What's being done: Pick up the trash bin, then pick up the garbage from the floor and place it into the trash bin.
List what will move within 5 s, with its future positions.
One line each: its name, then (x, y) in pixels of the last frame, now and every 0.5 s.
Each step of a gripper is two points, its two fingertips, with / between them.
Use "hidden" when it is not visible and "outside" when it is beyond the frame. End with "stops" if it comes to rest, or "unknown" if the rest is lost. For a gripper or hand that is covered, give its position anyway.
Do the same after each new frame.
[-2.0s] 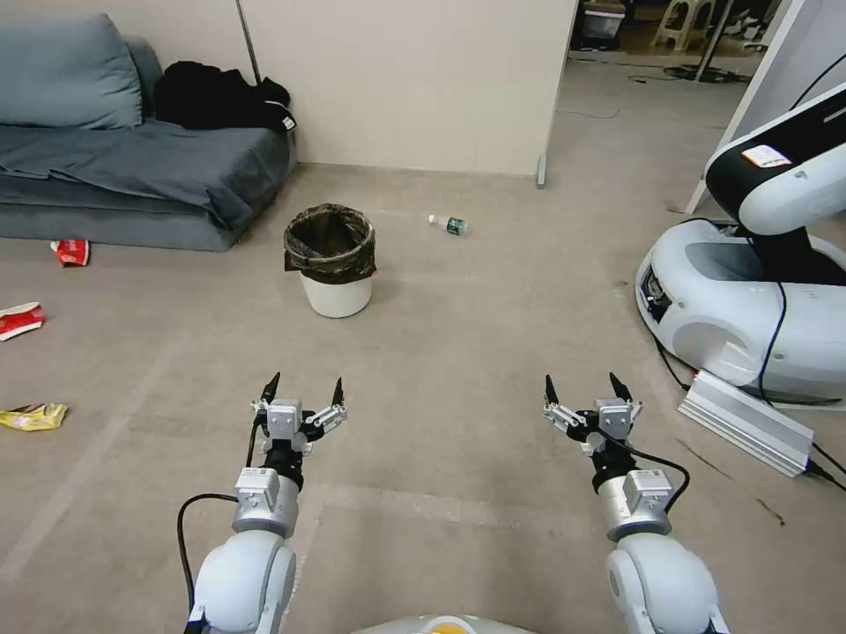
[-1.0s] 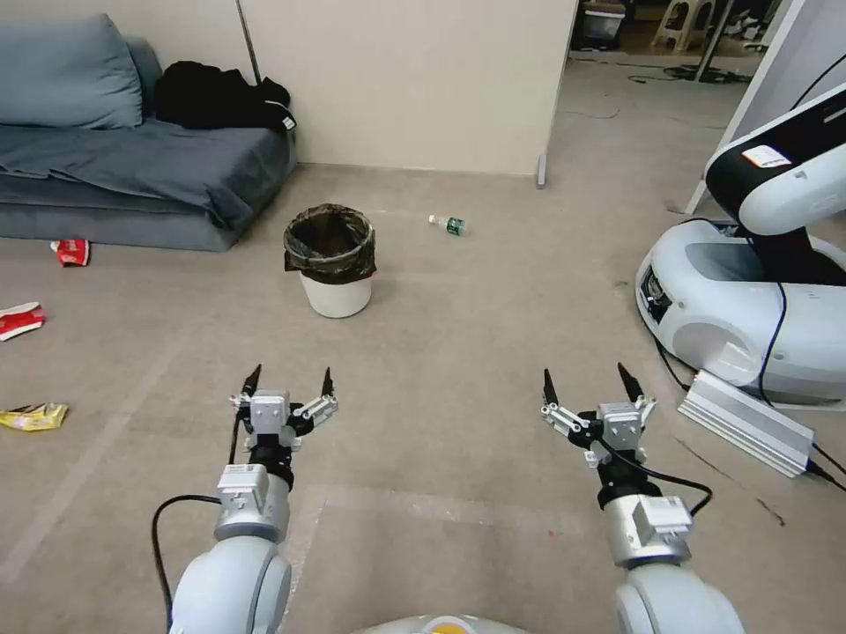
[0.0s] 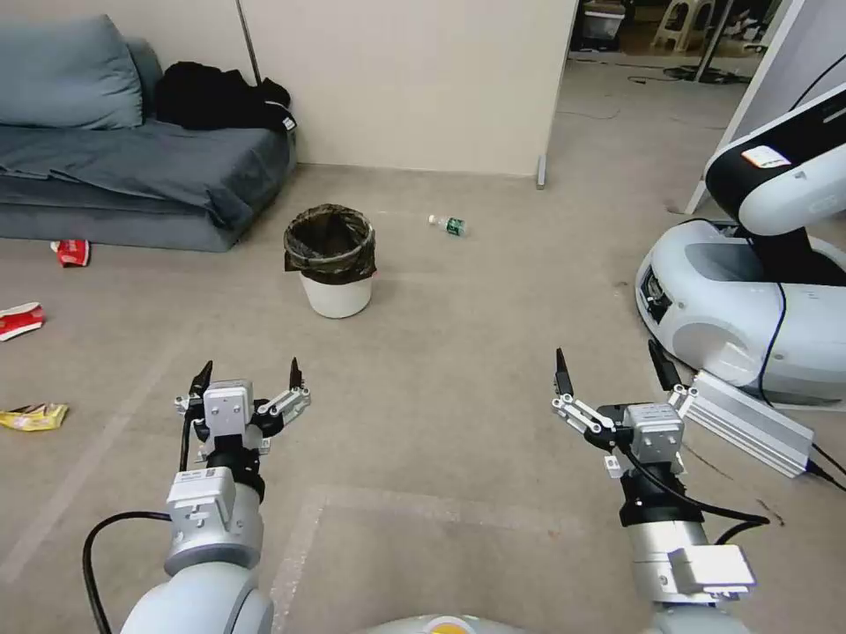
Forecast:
white trash bin with black liner: (330, 260) (325, 275) (319, 298) (309, 328) (299, 357) (296, 369) stops
plastic bottle with green label: (451, 225) (449, 235) (452, 251) (454, 269) (455, 287) (457, 296) stops
yellow snack wrapper: (30, 417) (11, 446) (1, 489) hidden hidden hidden hidden hidden hidden hidden hidden
robot's left gripper: (210, 365)/(292, 359) (210, 364)/(292, 358) (207, 364)/(290, 357) (206, 364)/(289, 356) (206, 364)/(289, 356) (206, 364)/(288, 357) (176, 356)/(260, 344) (161, 380)/(238, 362) (161, 397)/(235, 377) (180, 402)/(248, 380) (185, 394)/(248, 372)
robot's right gripper: (649, 345)/(560, 353) (644, 346)/(557, 356) (643, 346)/(556, 356) (641, 346)/(554, 357) (639, 347)/(552, 358) (637, 345)/(550, 358) (637, 344)/(549, 357) (633, 343)/(545, 358) (632, 344)/(545, 359) (623, 348)/(538, 364) (619, 350)/(536, 366)

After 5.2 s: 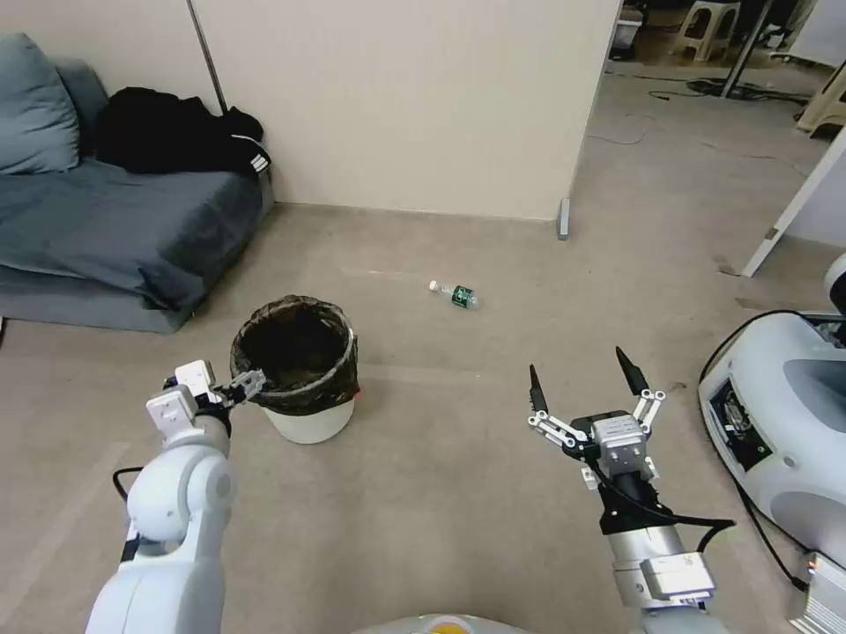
white trash bin with black liner: (296, 369) (296, 369) (296, 369) (297, 370) (304, 372) (302, 384) (299, 393) stops
plastic bottle with green label: (457, 296) (457, 296) (457, 296) (457, 296) (457, 296) (457, 296) (457, 296) (457, 298) (458, 315) (462, 356) (465, 390)
robot's left gripper: (190, 387)/(250, 364) (210, 371)/(263, 350) (208, 389)/(258, 366) (239, 395)/(266, 382) (255, 396)/(257, 396) (242, 389)/(242, 389) (216, 382)/(217, 382) (217, 399)/(217, 399) stops
robot's right gripper: (617, 352)/(534, 369) (607, 357)/(526, 375) (603, 361)/(524, 380) (599, 362)/(520, 382) (604, 359)/(525, 375) (613, 349)/(530, 363) (607, 346)/(526, 359) (598, 345)/(518, 362) (592, 346)/(514, 363) stops

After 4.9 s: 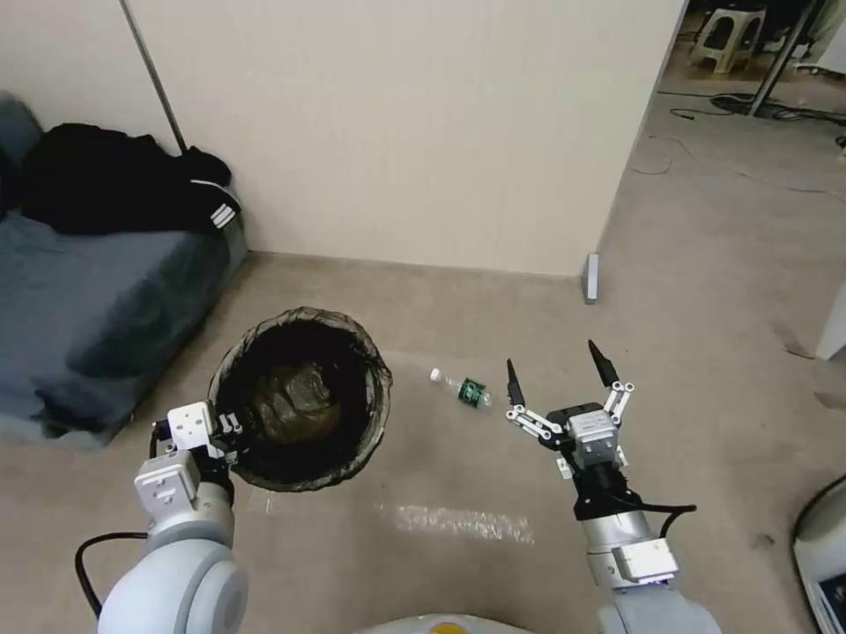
white trash bin with black liner: (300, 399) (298, 401) (297, 403) (297, 407) (298, 411) (299, 416) (301, 423) (300, 428) (296, 432) stops
robot's left gripper: (218, 398)/(218, 398) (218, 397)/(218, 397) (217, 401)/(217, 400) (212, 405)/(212, 405) (215, 409)/(216, 409) (218, 414)/(218, 414) (220, 420)/(220, 420) (218, 425)/(219, 425) (212, 428)/(212, 428) stops
robot's right gripper: (589, 345)/(511, 364) (577, 346)/(500, 367) (548, 306)/(490, 330) (489, 320)/(452, 353) (476, 365)/(450, 402) (481, 375)/(457, 410) (481, 364)/(455, 395) (471, 366)/(445, 394) (478, 378)/(451, 404) (495, 381)/(466, 403) (482, 388)/(466, 399)

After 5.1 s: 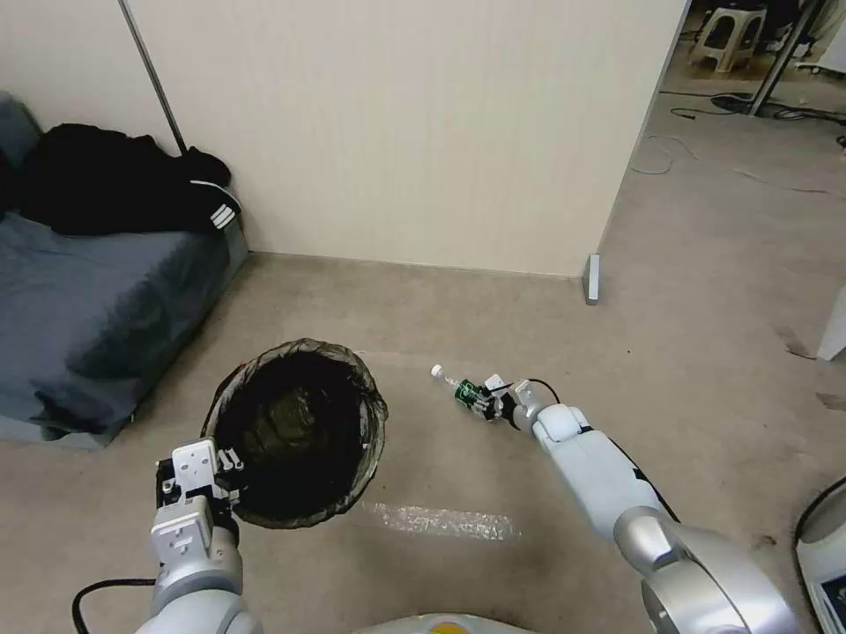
white trash bin with black liner: (296, 433) (300, 430) (305, 429) (315, 430) (327, 431) (335, 430) (336, 431) (337, 434) (331, 431) (321, 428) (322, 431)
plastic bottle with green label: (463, 390) (465, 382) (459, 347) (421, 330) (366, 383) (354, 429) (349, 427) (351, 443) (342, 449) (330, 449) (333, 452)
robot's left gripper: (212, 430)/(212, 430) (216, 426)/(216, 426) (222, 424)/(222, 424) (236, 428)/(237, 428) (252, 425)/(252, 425) (259, 421)/(259, 421) (259, 423)/(260, 423) (264, 425)/(265, 425) (254, 417)/(254, 417) (245, 412)/(245, 412) (244, 416)/(244, 415)
robot's right gripper: (480, 389)/(467, 399) (475, 398)/(473, 399) (467, 352)/(465, 353) (451, 303)/(448, 305) (389, 407)/(387, 410) (378, 446)/(376, 449) (378, 422)/(362, 446) (387, 397)/(350, 455) (473, 316)/(408, 357) (530, 372)/(462, 392) (543, 372)/(476, 386)

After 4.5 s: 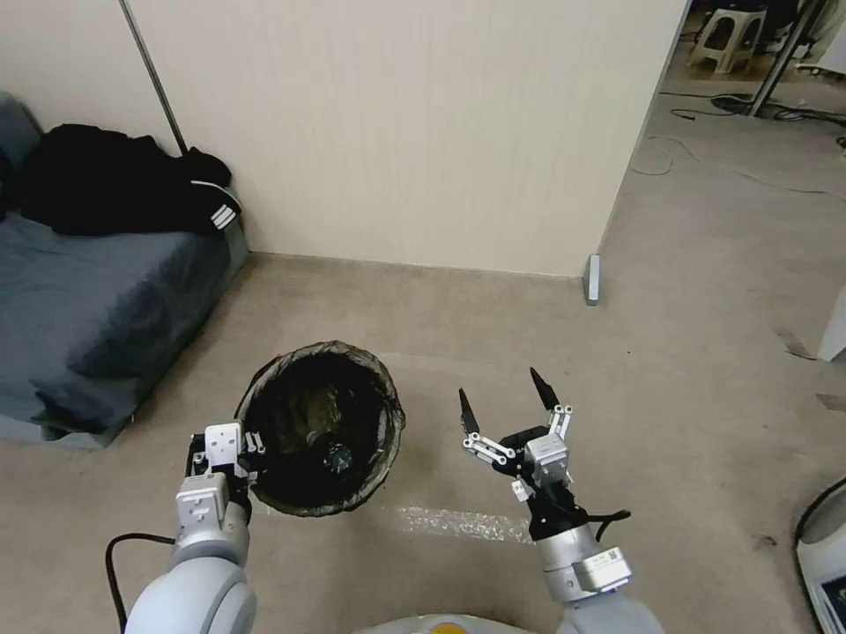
yellow snack wrapper: hidden hidden hidden hidden (108, 434) (211, 374) (285, 348) (352, 329) (379, 322) (378, 339) (374, 379)
robot's right gripper: (530, 372)/(462, 392) (543, 372)/(476, 386) (544, 356)/(477, 370) (538, 356)/(472, 370) (536, 355)/(470, 370) (533, 355)/(467, 371) (530, 356)/(464, 374) stops

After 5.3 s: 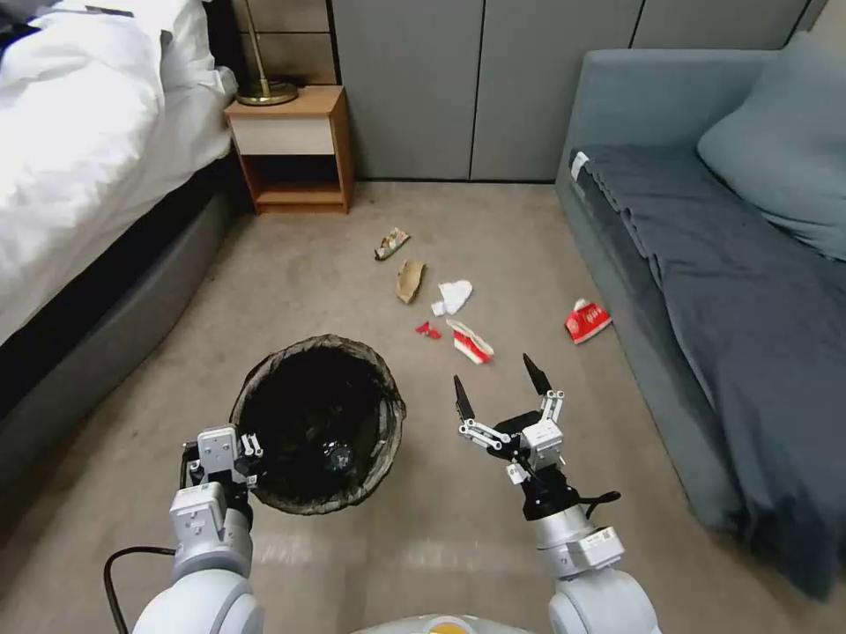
white trash bin with black liner: (319, 424) (308, 415) (280, 398) (281, 399) (282, 402) (282, 409) (283, 415) stops
plastic bottle with green label: (332, 450) (325, 440) (299, 428) (300, 429) (301, 432) (301, 439) (301, 444) stops
yellow snack wrapper: hidden (362, 466) (362, 466) (362, 466) (362, 466) (362, 466) (362, 466) (362, 466) (362, 465) (375, 453) (399, 428)
robot's left gripper: (240, 415)/(240, 415) (236, 409)/(236, 409) (220, 402)/(220, 402) (197, 399)/(197, 399) (203, 404)/(204, 404) (205, 414)/(206, 414) (204, 417)/(205, 417) (206, 417)/(206, 417) stops
robot's right gripper: (524, 358)/(458, 379) (520, 356)/(454, 379) (510, 354)/(448, 377) (474, 378)/(427, 394) (373, 412)/(332, 437) (359, 442)/(322, 474) (371, 448)/(336, 478) (381, 448)/(352, 473) (370, 458)/(359, 467) (371, 454)/(371, 455) (401, 426)/(400, 426)

